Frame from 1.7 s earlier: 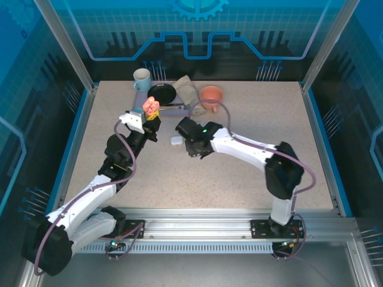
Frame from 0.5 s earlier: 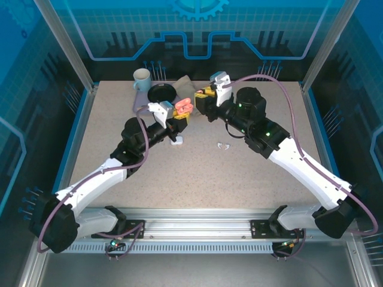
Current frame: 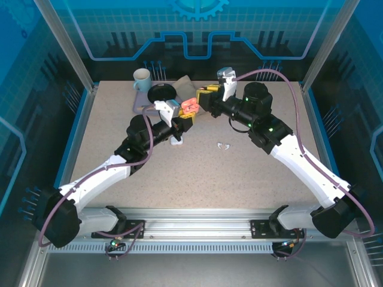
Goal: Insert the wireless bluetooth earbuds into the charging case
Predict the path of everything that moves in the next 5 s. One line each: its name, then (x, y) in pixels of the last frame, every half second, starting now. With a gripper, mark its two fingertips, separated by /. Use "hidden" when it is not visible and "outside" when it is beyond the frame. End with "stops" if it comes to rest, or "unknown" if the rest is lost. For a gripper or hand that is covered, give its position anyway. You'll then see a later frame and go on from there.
pink charging case: (190, 106) (190, 105) (190, 104) (191, 103) (191, 103) (192, 104) (192, 104) (192, 104) (192, 104) (193, 106) (199, 114)
robot's left gripper: (191, 110)/(194, 113) (191, 108)/(195, 111) (192, 108)/(196, 111) (192, 108)/(196, 111) (193, 108)/(196, 111) (193, 109)/(197, 112) (193, 109)/(197, 112) (193, 109)/(197, 112) (193, 109)/(197, 112) (194, 109)/(197, 112) (198, 118)/(201, 121)
robot's right gripper: (198, 92)/(203, 89) (198, 96)/(202, 93) (195, 98)/(200, 95) (195, 100)/(199, 97) (195, 102)/(199, 99) (193, 105)/(200, 99) (193, 104)/(201, 98) (194, 103)/(204, 97) (196, 99)/(205, 94) (205, 83)/(215, 81) (193, 93)/(203, 93)

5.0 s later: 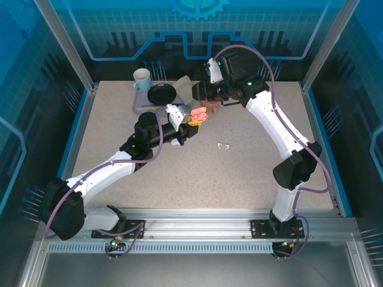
pink charging case: (199, 114) (196, 114) (196, 118) (202, 128) (206, 136) (205, 136) (205, 136) (205, 136) (205, 136) hidden hidden
robot's left gripper: (198, 118)/(201, 122) (198, 119)/(201, 123) (193, 120)/(196, 122) (206, 127)/(209, 126) (206, 138)/(209, 137) (198, 139)/(207, 136) (181, 116)/(198, 111) (128, 127)/(144, 115) (118, 134)/(132, 119) (120, 135)/(133, 121) (120, 136)/(134, 122)
robot's right gripper: (193, 94)/(203, 93) (196, 110)/(205, 110) (228, 124)/(238, 127) (237, 133)/(247, 137) (236, 135)/(246, 140) (233, 135)/(246, 141) (212, 136)/(229, 140) (174, 132)/(192, 132) (170, 140)/(186, 138) (170, 142)/(185, 140) (173, 140)/(182, 140)

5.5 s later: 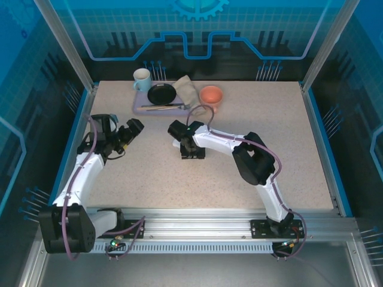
white charging case: (178, 143) hidden hidden hidden hidden hidden hidden hidden hidden (199, 152) (196, 145)
robot's left gripper: (129, 141)/(141, 127) (129, 143)/(142, 128) (126, 141)/(138, 125) (126, 140)/(138, 124) (127, 141)/(138, 125) (128, 139)/(140, 124) (129, 141)/(141, 126) (130, 141)/(143, 126) (140, 145)/(152, 132) (165, 151)/(176, 145) (179, 154)/(189, 150)
robot's right gripper: (189, 156)/(198, 156) (171, 141)/(186, 144) (173, 142)/(187, 147) (176, 142)/(189, 147) (180, 145)/(191, 149) (198, 165)/(209, 168) (197, 166)/(210, 169) (198, 166)/(211, 169) (201, 166)/(211, 170) (197, 148)/(206, 154) (189, 141)/(197, 148)

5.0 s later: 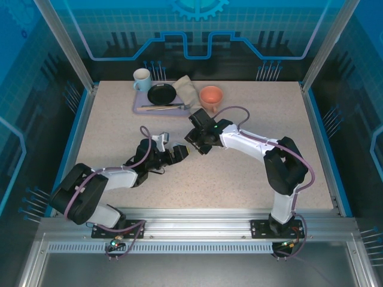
white charging case: (196, 145) hidden hidden hidden (174, 161) (176, 164) (177, 166) (179, 167) (190, 168) (212, 163) hidden
robot's left gripper: (179, 154)/(189, 150) (168, 143)/(181, 139) (150, 129)/(165, 119) (158, 133)/(173, 124) (174, 151)/(190, 142) (146, 136)/(161, 122) (134, 134)/(147, 120) (135, 134)/(148, 120) (135, 134)/(148, 120) (138, 132)/(150, 117) (138, 124)/(150, 109)
robot's right gripper: (189, 141)/(197, 148) (191, 141)/(199, 148) (191, 141)/(202, 148) (199, 147)/(210, 154) (204, 146)/(216, 153) (179, 155)/(196, 160) (172, 164)/(187, 157) (172, 167)/(182, 162) (188, 167)/(195, 164) (212, 157)/(218, 154) (194, 159)/(202, 154)

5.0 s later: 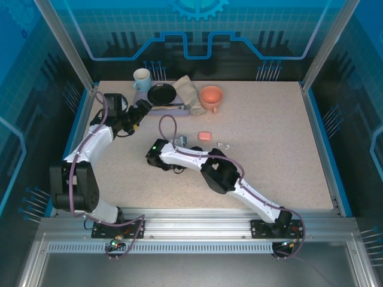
white charging case: hidden (202, 161) (202, 161) (202, 161) hidden hidden hidden (178, 136) (176, 136) (174, 135) (173, 137)
robot's left gripper: (138, 124)/(150, 109) (137, 123)/(149, 108) (137, 126)/(149, 112) (140, 128)/(153, 114) (144, 138)/(157, 125) (150, 153)/(162, 139) (158, 147)/(162, 128) (172, 147)/(172, 125) (179, 145)/(179, 124) (179, 142)/(179, 129) (178, 143)/(178, 131)
robot's right gripper: (194, 159)/(203, 154) (193, 167)/(206, 160) (195, 162)/(211, 160) (199, 164)/(213, 163) (200, 163)/(208, 164) (193, 155)/(201, 157) (182, 147)/(188, 147) (177, 142)/(182, 141) (175, 141)/(180, 140) (174, 140)/(178, 139) (174, 139)/(182, 138)

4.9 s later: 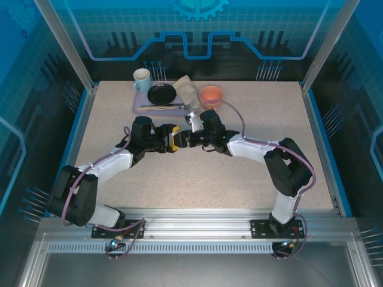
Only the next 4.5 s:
white charging case: (174, 137) (169, 136) (178, 162) (187, 187) (187, 187) (187, 187) (185, 182) (183, 176) (187, 172) (193, 168)
robot's left gripper: (179, 143)/(179, 130) (169, 138)/(175, 128) (176, 154)/(186, 154) (177, 160)/(188, 162) (148, 133)/(169, 125) (136, 129)/(153, 116) (138, 131)/(154, 117) stops
robot's right gripper: (173, 140)/(180, 138) (204, 136)/(215, 137) (220, 141)/(233, 145) (224, 148)/(237, 153) (193, 181)/(210, 179) (192, 194)/(209, 188) (192, 167)/(208, 165) (180, 161)/(198, 162) (181, 179)/(199, 176) (195, 171)/(213, 170)

